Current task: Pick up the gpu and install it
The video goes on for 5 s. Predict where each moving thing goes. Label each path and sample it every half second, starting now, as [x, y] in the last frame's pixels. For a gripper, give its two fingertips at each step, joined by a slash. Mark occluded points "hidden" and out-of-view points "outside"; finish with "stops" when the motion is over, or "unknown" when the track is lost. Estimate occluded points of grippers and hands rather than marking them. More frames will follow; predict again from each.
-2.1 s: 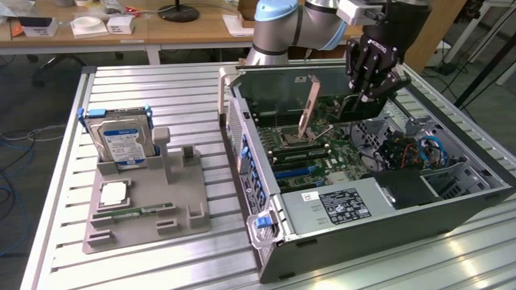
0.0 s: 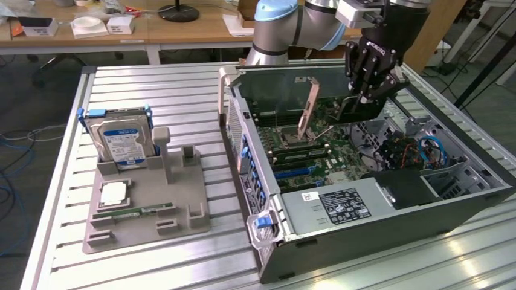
green graphics card with metal bracket: [342, 110] [341, 111] [340, 111] [339, 112] [337, 114] [335, 116] [334, 118] [334, 119] [333, 120] [332, 122] [330, 123]
gripper: [350, 105]/[355, 111] [350, 106]/[355, 111] [350, 107]/[354, 113] [349, 109]/[353, 114] [347, 111]/[351, 117] [346, 113]/[350, 119] [345, 114]/[349, 120] [344, 115]/[348, 121] [343, 116]/[347, 122] stops

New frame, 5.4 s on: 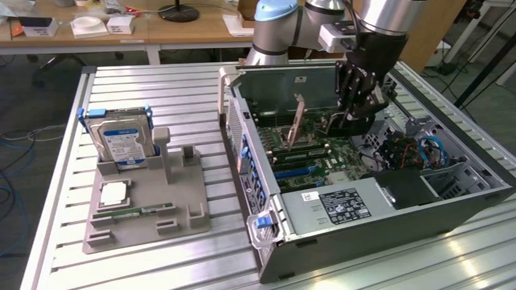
green graphics card with metal bracket: [329, 125] [327, 128] [324, 130] [321, 132] [319, 135] [317, 137] [315, 139] [313, 142] [310, 144] [308, 147] [305, 149]
gripper: [340, 121]/[343, 127] [338, 123]/[341, 129] [335, 125]/[339, 131] [332, 128]/[335, 133] [329, 130]/[333, 136] [328, 132]/[331, 138] [325, 134]/[328, 140] [323, 137]/[326, 142] [320, 140]/[324, 146] [318, 142]/[322, 148] [315, 145]/[318, 151]

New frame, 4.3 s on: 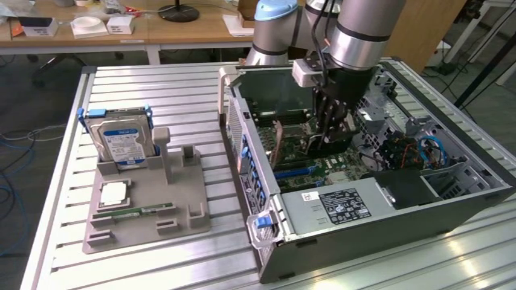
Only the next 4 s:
green graphics card with metal bracket: [309, 146] [306, 148] [303, 151] [301, 152] [299, 154] [297, 156] [295, 157] stops
gripper: [319, 141]/[322, 147] [316, 144]/[319, 150] [313, 145]/[316, 151] [310, 147]/[313, 153] [308, 148]/[311, 154] [306, 151]/[309, 157] [303, 153]/[306, 159] stops

